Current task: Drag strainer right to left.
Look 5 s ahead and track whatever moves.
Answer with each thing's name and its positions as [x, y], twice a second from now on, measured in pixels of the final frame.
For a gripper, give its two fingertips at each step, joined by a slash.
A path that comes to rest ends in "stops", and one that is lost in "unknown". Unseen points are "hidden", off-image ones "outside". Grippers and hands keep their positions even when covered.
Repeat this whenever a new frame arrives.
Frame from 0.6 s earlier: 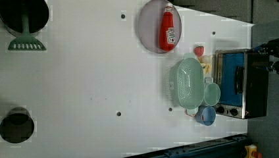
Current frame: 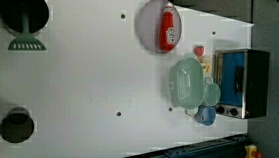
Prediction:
green oval strainer: [187, 83] [187, 83] [187, 83] [187, 83] [185, 83] [177, 84] [164, 86] [152, 89] [142, 89] [135, 85] [124, 82]
black robot gripper: outside outside [193, 80]/[200, 97] [182, 74]/[184, 91] [176, 73]/[178, 92] [168, 73]/[170, 92] [155, 76]/[157, 95] [141, 77]/[143, 98] [126, 78]/[129, 98] [120, 72]/[122, 94] [107, 69]/[109, 92]

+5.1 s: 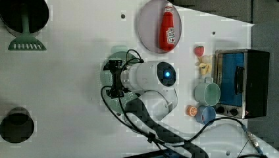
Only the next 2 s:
green oval strainer: [121, 82] [110, 87] [109, 88] stops
black robot gripper: [103, 69]/[106, 92] [91, 76]/[95, 98] [134, 61]/[139, 84] [176, 46]/[182, 70] [198, 38]/[205, 63]

